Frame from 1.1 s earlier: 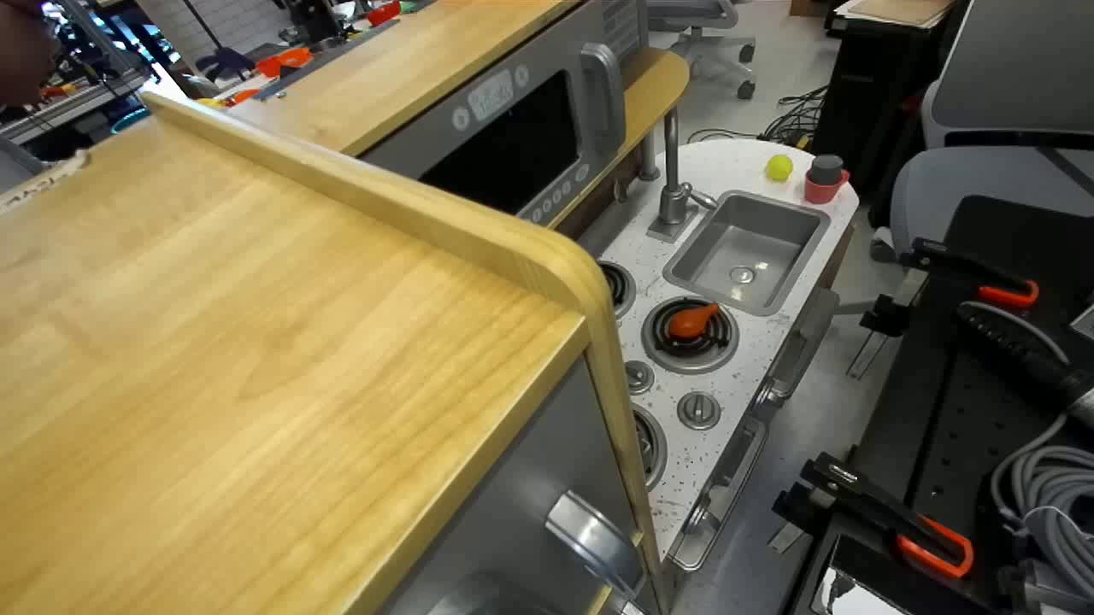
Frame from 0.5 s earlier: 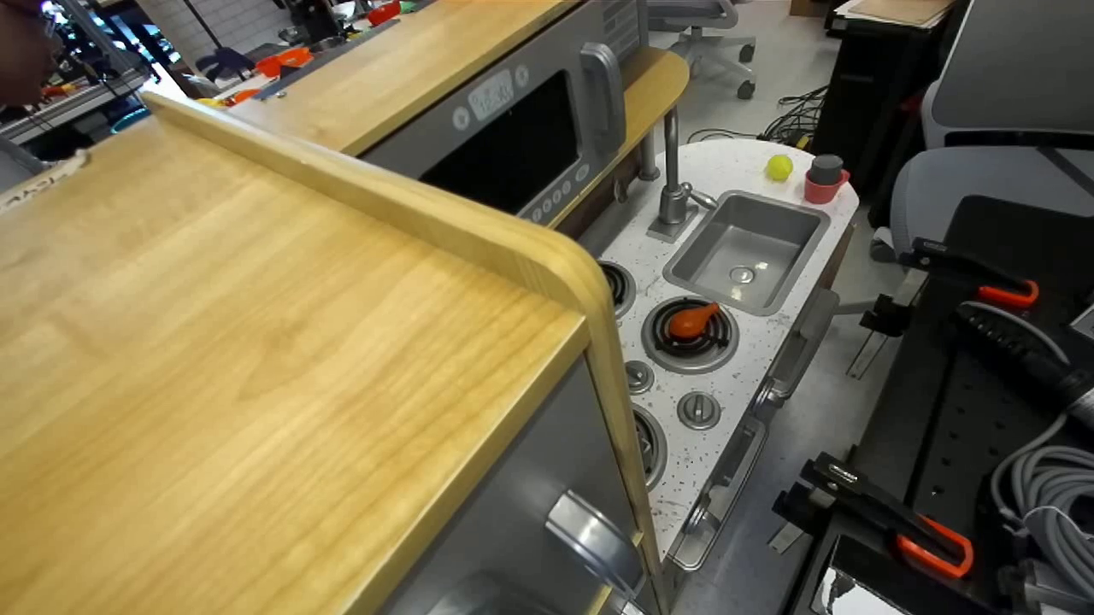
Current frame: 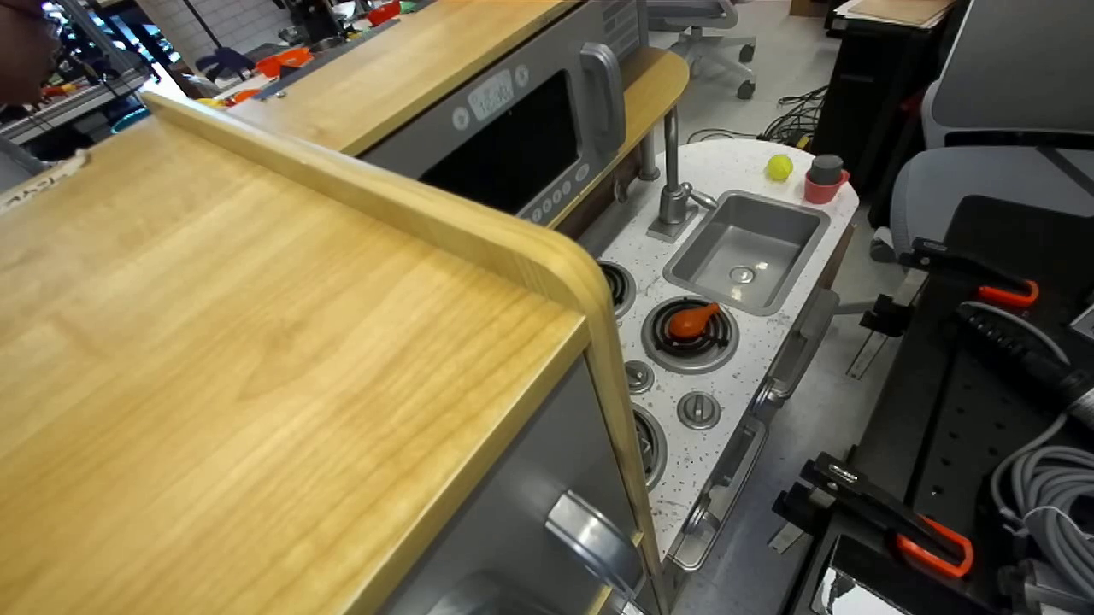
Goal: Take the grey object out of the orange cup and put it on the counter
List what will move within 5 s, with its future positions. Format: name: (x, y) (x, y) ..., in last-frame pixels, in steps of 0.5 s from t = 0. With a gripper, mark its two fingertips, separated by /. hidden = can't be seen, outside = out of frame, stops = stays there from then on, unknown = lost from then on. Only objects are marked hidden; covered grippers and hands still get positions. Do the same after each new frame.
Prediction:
gripper: outside outside outside outside outside (960, 7)/(942, 41) (914, 61)/(895, 94) (884, 98)/(864, 130) (857, 130)/(839, 160) (842, 148)/(825, 179) (829, 149)/(812, 180)

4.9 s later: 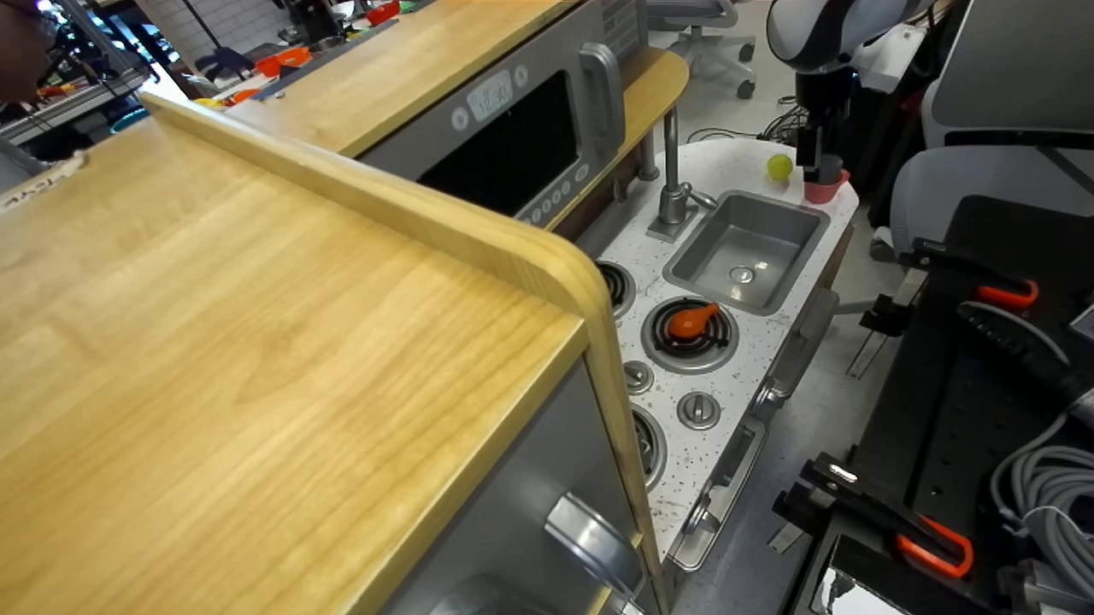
grey cup: (824, 176) (824, 176) (824, 176) (824, 166) (823, 136) (818, 126) (802, 139) (780, 149) (768, 158) (766, 170) (766, 174)
gripper: (830, 149)/(813, 179) (827, 151)/(810, 181) (823, 162)/(814, 177) (822, 152)/(813, 166) (823, 120)/(814, 133) (822, 106)/(811, 118) (804, 124)/(793, 137) (783, 134)/(772, 147) (768, 141)/(757, 154) (768, 159)/(757, 174) (769, 133)/(749, 161)

